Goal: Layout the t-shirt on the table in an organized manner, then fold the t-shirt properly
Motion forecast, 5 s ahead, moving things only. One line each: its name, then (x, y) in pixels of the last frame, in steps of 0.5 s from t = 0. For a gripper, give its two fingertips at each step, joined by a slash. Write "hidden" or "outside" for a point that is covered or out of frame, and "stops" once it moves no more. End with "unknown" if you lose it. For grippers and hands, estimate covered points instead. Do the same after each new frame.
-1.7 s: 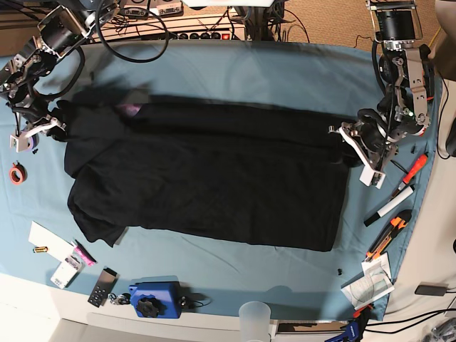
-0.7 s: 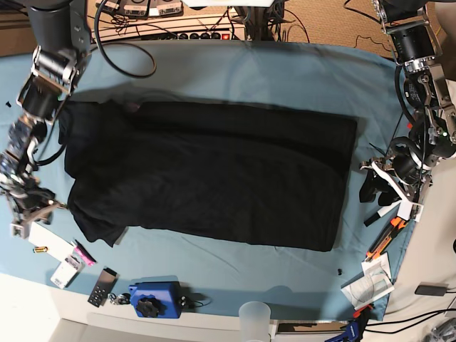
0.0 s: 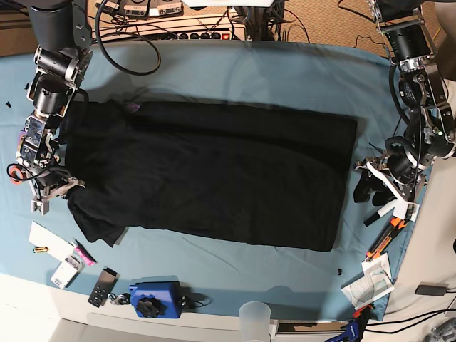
robot's left gripper: (373, 207)/(356, 203) (370, 207)/(354, 203) (370, 206)/(354, 203) (370, 206)/(354, 202) (364, 204)/(347, 201) (360, 192)/(343, 189) (359, 185)/(343, 182) stops
robot's right gripper: (74, 190)/(66, 188) (93, 201)/(91, 201) (81, 206)/(81, 206) (80, 187)/(69, 187) (99, 205)/(90, 201) (103, 206)/(93, 203) (100, 213)/(83, 207) (121, 211)/(110, 206) (85, 215)/(83, 214) (104, 152)/(98, 152) (95, 155)/(83, 155)

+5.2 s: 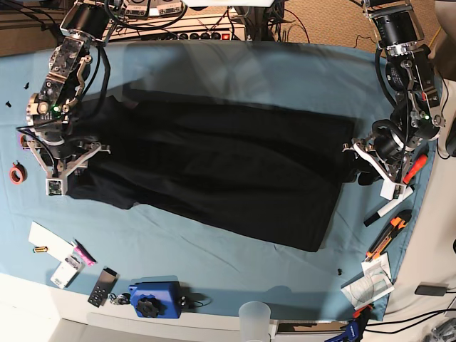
robot's left gripper: (359, 186)/(343, 183) (359, 186)/(343, 183) (359, 186)/(343, 183) (359, 186)/(343, 183) (359, 186)/(343, 183) (359, 190)/(343, 187) (351, 207)/(349, 207) (339, 268)/(320, 263) (328, 244)/(311, 240) (322, 239)/(305, 236) (317, 243)/(316, 243)
robot's right gripper: (85, 163)/(72, 162) (91, 152)/(69, 150) (69, 144)/(48, 140) (43, 170)/(23, 162) (78, 180)/(61, 175) (83, 179)/(82, 179) (71, 208)/(70, 208) (68, 219)/(67, 219) (68, 217)/(67, 216) (69, 214)/(68, 214) (73, 232)/(72, 232)

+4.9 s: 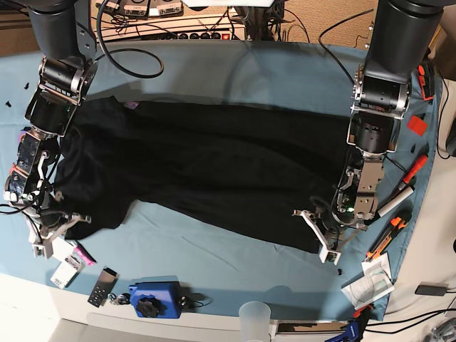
black t-shirt: (202, 167) (204, 178) (203, 177) (202, 168) (199, 161) (202, 156) (195, 150) (199, 144) (199, 144) (199, 144) (206, 143)
robot's left gripper: (313, 239)/(312, 239) (332, 250)/(331, 250) (325, 236)/(324, 237) (331, 228)/(330, 228) (329, 220)/(328, 220) (332, 218)/(331, 218) (337, 183)/(336, 183) (338, 174)/(337, 173) (356, 172)/(333, 170) (333, 165)/(315, 164) (327, 161)/(324, 161)
robot's right gripper: (75, 224)/(74, 224) (62, 238)/(61, 238) (65, 222)/(64, 222) (69, 206)/(68, 206) (48, 197)/(48, 197) (49, 168)/(48, 168) (48, 165)/(47, 164) (49, 128)/(48, 128) (54, 127)/(45, 125) (54, 128)/(45, 126) (56, 137)/(48, 135)

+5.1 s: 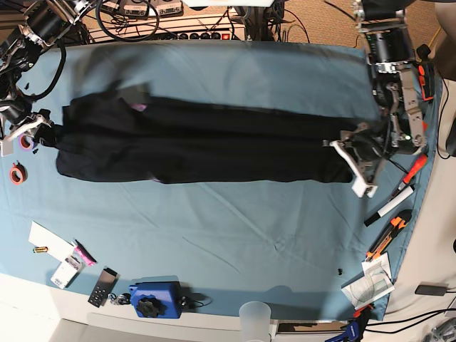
black t-shirt: (208, 143) (231, 145) (224, 145) (210, 145) (198, 145) (194, 145) (194, 145) (194, 145) (194, 145) (199, 145) (206, 145)
robot's left gripper: (334, 160)/(331, 160) (367, 163)/(364, 163) (360, 168)/(357, 167) (304, 164)/(301, 162) (262, 169)/(258, 167) (247, 170)/(243, 167) (228, 172)/(209, 157) (258, 172)/(238, 159) stops
robot's right gripper: (58, 140)/(50, 137) (59, 143)/(52, 141) (59, 143)/(52, 141) (59, 143)/(52, 141) (59, 143)/(52, 141) (59, 143)/(52, 141) (59, 143)/(51, 141) (61, 147)/(54, 145) (76, 152)/(66, 148) (127, 146)/(115, 142) (148, 147)/(136, 144)

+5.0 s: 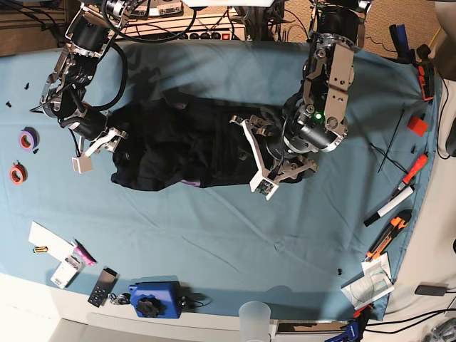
black t-shirt: (206, 145) (202, 147) (153, 149) (144, 149) (161, 149) (172, 150) (176, 150) (175, 148) (175, 148) (175, 145) (173, 143)
robot's left gripper: (257, 169)/(237, 157) (259, 168)/(238, 156) (261, 158)/(253, 153) (317, 163)/(316, 163) (325, 166)/(324, 166) (325, 166)/(324, 166) (325, 166)/(324, 166) (325, 166)/(324, 166) (325, 167)/(324, 167) (324, 168)/(323, 168) (251, 159)/(250, 158)
robot's right gripper: (148, 147)/(136, 144) (132, 145)/(129, 144) (64, 156)/(61, 155) (68, 166)/(64, 167) (120, 163)/(116, 165) (160, 160)/(155, 162) (198, 151)/(185, 160) (184, 148)/(171, 156) (182, 150)/(166, 159) (214, 168)/(198, 178) (115, 202)/(98, 204)

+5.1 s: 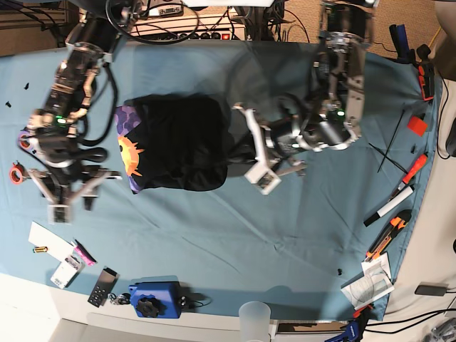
robot's left gripper: (231, 159)/(230, 159) (178, 168)/(177, 167) (188, 127)/(187, 127) (216, 115)/(215, 114) (179, 167)/(178, 166) (203, 161)/(202, 160) (213, 137)/(213, 136) (236, 144)/(235, 143) (304, 194)/(303, 194) (356, 175)/(355, 175) (368, 121)/(367, 120)
robot's right gripper: (96, 200)/(78, 199) (67, 169)/(51, 168) (104, 169)/(88, 173) (128, 154)/(115, 158) (130, 165)/(118, 169) (131, 163)/(119, 168) (168, 146)/(157, 151) (148, 150)/(136, 153) (146, 169)/(140, 172) (131, 173)/(130, 173) (114, 107)/(114, 107)

